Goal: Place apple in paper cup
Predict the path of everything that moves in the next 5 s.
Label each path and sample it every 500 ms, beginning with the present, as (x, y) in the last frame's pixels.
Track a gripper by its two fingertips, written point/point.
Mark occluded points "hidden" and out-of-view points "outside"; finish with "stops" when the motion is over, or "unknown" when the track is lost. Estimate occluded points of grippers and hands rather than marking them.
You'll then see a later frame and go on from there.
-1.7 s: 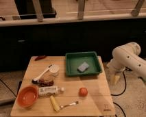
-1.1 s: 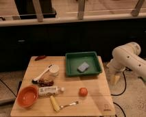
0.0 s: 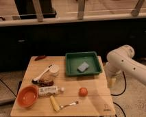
red apple: (83, 92) (83, 92) (83, 92) (83, 92) (83, 92) (83, 92) (83, 92) (83, 92) (83, 93) (84, 94) (85, 94)
robot's right gripper: (107, 88)/(102, 71) (105, 91)/(99, 74) (100, 94)/(92, 77) (96, 95)/(88, 80) (94, 98)/(85, 82) (92, 99)/(83, 85) (91, 101)/(82, 86) (90, 101)/(81, 87) (89, 101)/(81, 89) (88, 101)/(81, 91) (87, 99)/(82, 93)

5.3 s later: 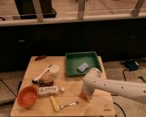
red apple: (86, 95) (86, 96) (86, 96) (85, 96) (85, 97) (84, 97) (84, 97) (84, 98) (83, 97) stops
robot's right gripper: (86, 98)/(83, 94) (86, 99)/(83, 95) (86, 99)/(83, 95) (86, 99)/(83, 95) (86, 99)/(82, 96) (86, 99)/(82, 96) (86, 100)/(82, 96) (85, 99)/(82, 96) (85, 99)/(81, 96) (85, 99)/(81, 96) (84, 99)/(80, 96)

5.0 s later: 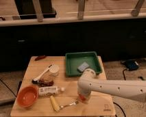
red apple: (83, 96) (82, 96) (81, 95) (81, 95) (79, 93) (77, 91) (74, 88) (72, 85) (70, 82) (68, 79) (65, 75)
robot's right gripper: (84, 99)/(80, 96) (83, 98)/(79, 95) (83, 98)/(79, 95) (82, 97)/(78, 95) (80, 96)/(77, 94) (77, 92)/(74, 91) (74, 89)/(72, 88) (72, 86)/(70, 85) (70, 83)/(69, 82) (67, 79)/(66, 79) (65, 76)/(63, 76)

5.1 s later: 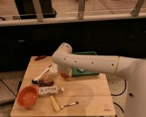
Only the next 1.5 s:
red apple: (65, 74) (62, 71) (61, 69) (59, 67)
robot's right gripper: (64, 76)/(63, 76) (62, 73)/(61, 73) (60, 71)/(59, 70) (58, 68)/(57, 68)

